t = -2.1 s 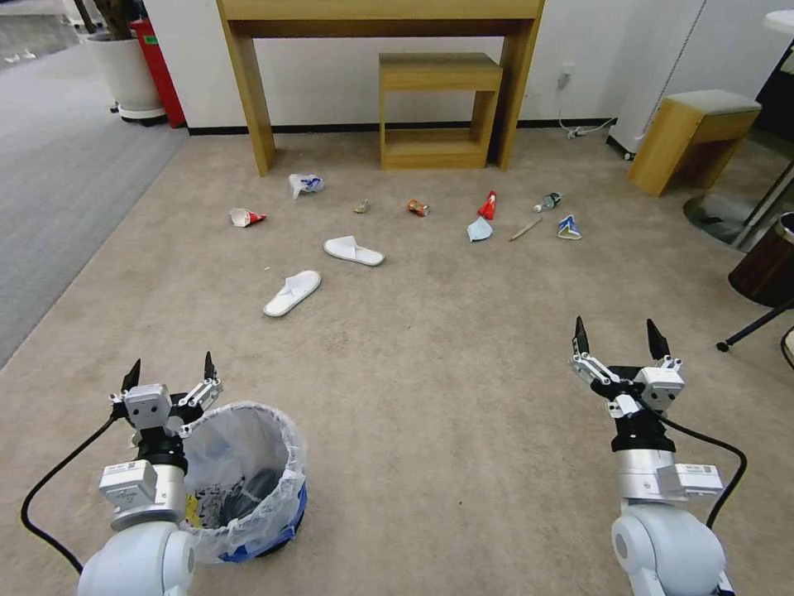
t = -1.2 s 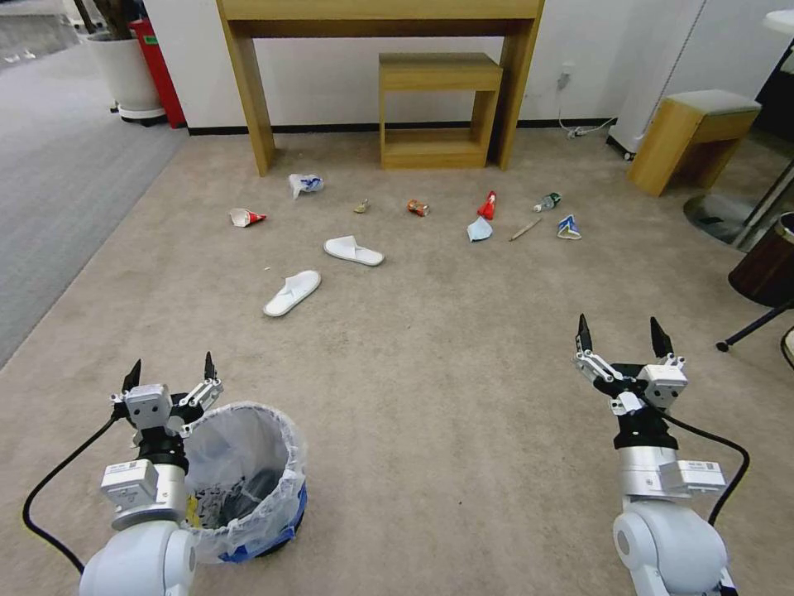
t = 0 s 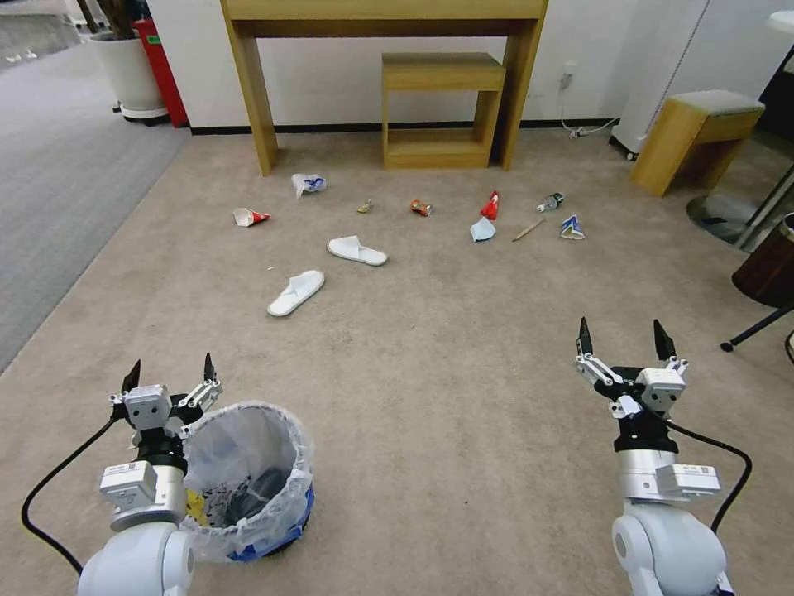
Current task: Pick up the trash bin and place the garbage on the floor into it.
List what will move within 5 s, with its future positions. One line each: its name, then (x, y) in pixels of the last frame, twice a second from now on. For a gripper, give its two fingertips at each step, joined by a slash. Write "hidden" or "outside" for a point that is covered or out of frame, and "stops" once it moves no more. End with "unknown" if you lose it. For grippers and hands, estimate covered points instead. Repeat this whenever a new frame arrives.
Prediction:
trash bin with plastic liner: (242, 482) (252, 483) (247, 504) (243, 518) stops
robot's left gripper: (142, 368)/(212, 359) (144, 369)/(214, 360) (145, 370)/(214, 361) (144, 373)/(213, 364) (142, 386)/(211, 376) (134, 447)/(205, 431) (138, 497)/(209, 484) (135, 512)/(206, 499) (134, 521)/(203, 506) (139, 525)/(205, 508) (144, 527)/(208, 511)
robot's right gripper: (656, 325)/(584, 322) (656, 325)/(584, 323) (659, 324)/(588, 322) (654, 327)/(583, 323) (662, 329)/(591, 325) (671, 331)/(599, 326) (666, 337)/(596, 333) (664, 341)/(594, 336) (653, 345)/(585, 340) (642, 348)/(576, 344) (638, 350)/(575, 346)

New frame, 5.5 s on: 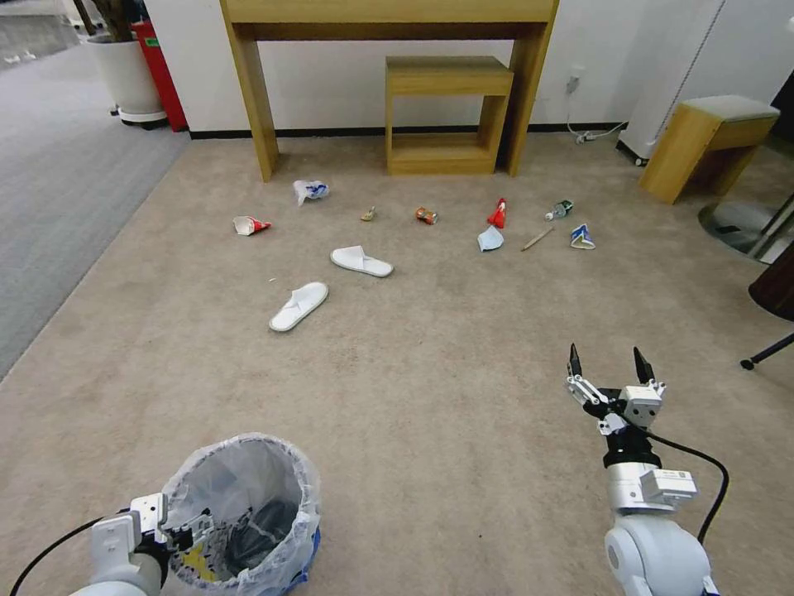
trash bin with plastic liner: (243, 518) (238, 519) (243, 523) (246, 523) (253, 519) (258, 508) (257, 487) (257, 471) (258, 468) stops
robot's left gripper: (148, 530)/(209, 514) (165, 527)/(202, 517) (180, 520)/(199, 515) (184, 520)/(199, 516) (194, 509)/(203, 507) (199, 496)/(200, 496) (205, 479)/(205, 479) (202, 462)/(202, 462) (198, 461)/(199, 461) (202, 454)/(202, 454) (201, 454)/(201, 454)

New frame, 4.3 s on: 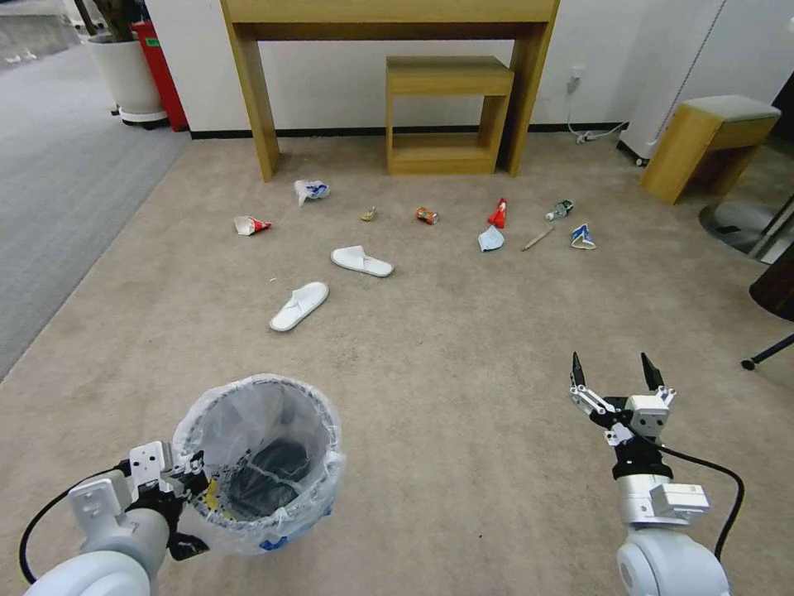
white slipper: (299, 305) (301, 306) (317, 307) (358, 307) (391, 307) (396, 307) (397, 320) (398, 334) (400, 351) (400, 378) (401, 406)
robot's right gripper: (644, 357)/(576, 356) (641, 356)/(573, 356) (637, 357)/(571, 357) (634, 358)/(568, 358) (629, 357)/(564, 358) (626, 354)/(561, 356) (629, 354)/(563, 356) (628, 354)/(562, 356) (627, 355)/(560, 357) stops

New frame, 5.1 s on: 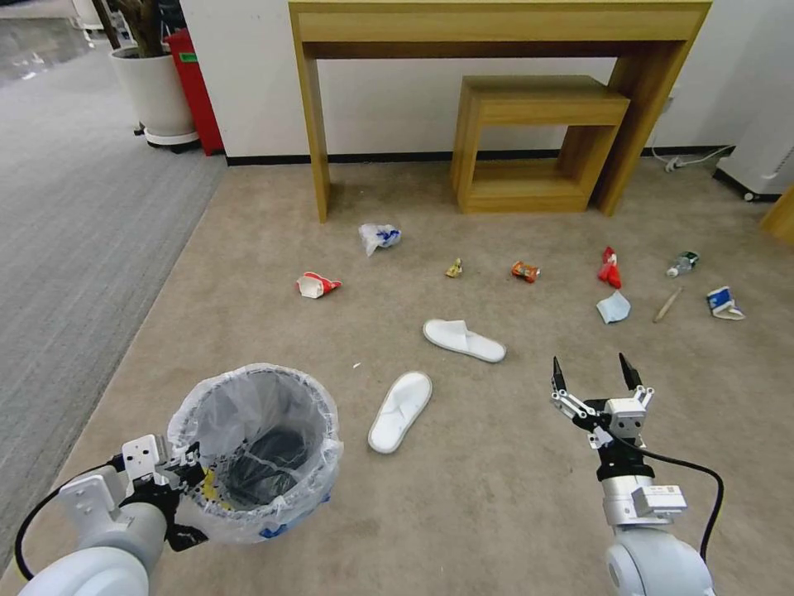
trash bin with plastic liner: (256, 453) (255, 453) (254, 453) (255, 454) (255, 457) (253, 463) (254, 467) (252, 473) (255, 475) stops
white slipper: (401, 411) (400, 444) (399, 465) (399, 477) (399, 488) stops
robot's left gripper: (197, 447)/(198, 447) (196, 448)/(197, 448) (197, 448)/(197, 448) (198, 450)/(198, 449) (198, 451)/(198, 451) (198, 459)/(198, 459) (200, 465)/(200, 464) (197, 474)/(198, 474) (201, 477)/(201, 477) (202, 483)/(202, 483) (201, 485)/(201, 485)
robot's right gripper: (621, 358)/(555, 361) (614, 360)/(549, 365) (609, 361)/(545, 365) (606, 361)/(543, 366) (601, 359)/(538, 365) (567, 373)/(515, 382) (539, 416)/(492, 411) (520, 414)/(474, 410) (498, 423)/(455, 416) (467, 448)/(425, 443) (442, 465)/(401, 460)

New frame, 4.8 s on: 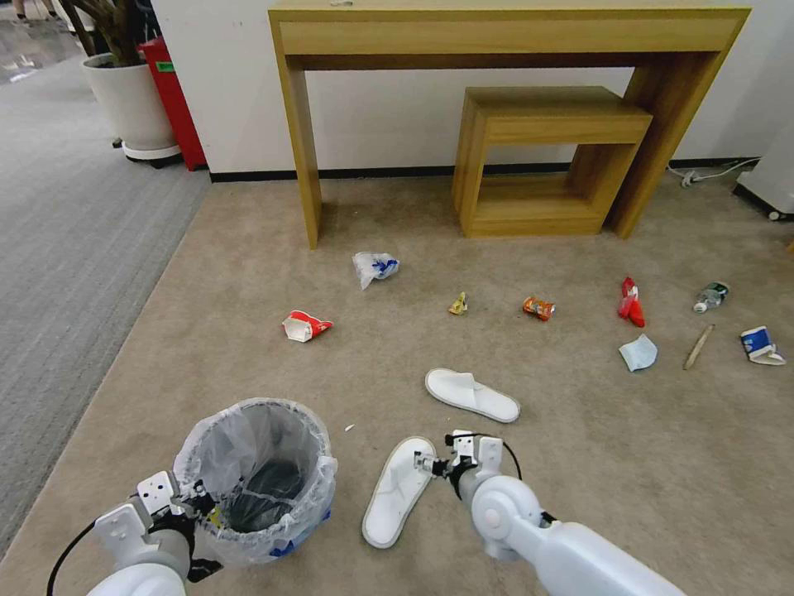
white slipper: (399, 492) (399, 492) (399, 492) (399, 492) (399, 492) (399, 492) (399, 489) (410, 489) (434, 484) (455, 436) (419, 390)
robot's right gripper: (456, 460)/(414, 456) (431, 468)/(389, 464) (440, 467)/(398, 464) (423, 473)/(381, 470) (419, 474)/(377, 471) (429, 475)/(389, 471) (427, 474)/(402, 472) (421, 472)/(416, 472) (441, 464)/(441, 464) (457, 415)/(457, 415) (422, 338)/(422, 338)

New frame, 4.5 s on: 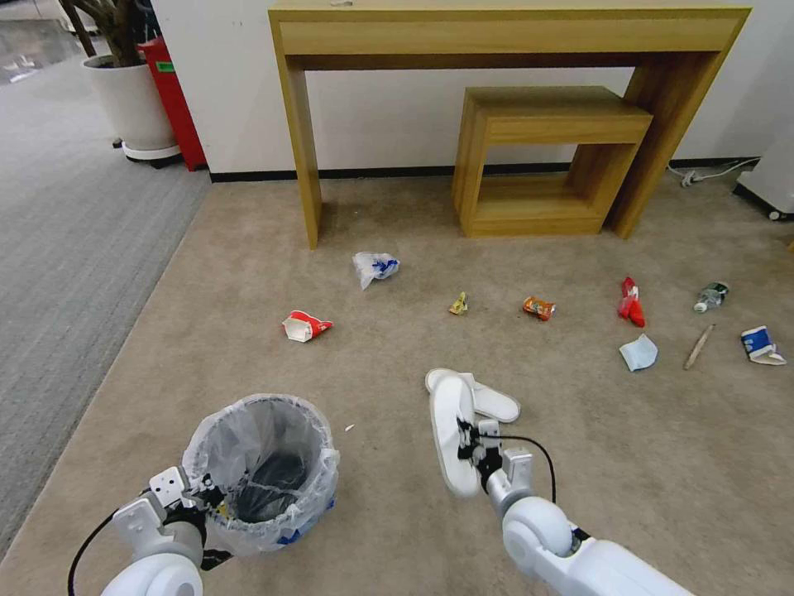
white slipper: (455, 436) (419, 390) (382, 345) (346, 299) (293, 344) (239, 389) (244, 430) (249, 472) stops
robot's right gripper: (457, 415)/(457, 415) (422, 338)/(422, 338) (412, 321)/(412, 321) (360, 294)/(360, 294) (288, 339)/(288, 339) (251, 384)/(251, 385) (242, 408)/(238, 415) (254, 392)/(227, 427) (352, 300)/(308, 328) (482, 285)/(436, 297) (532, 295)/(483, 305)

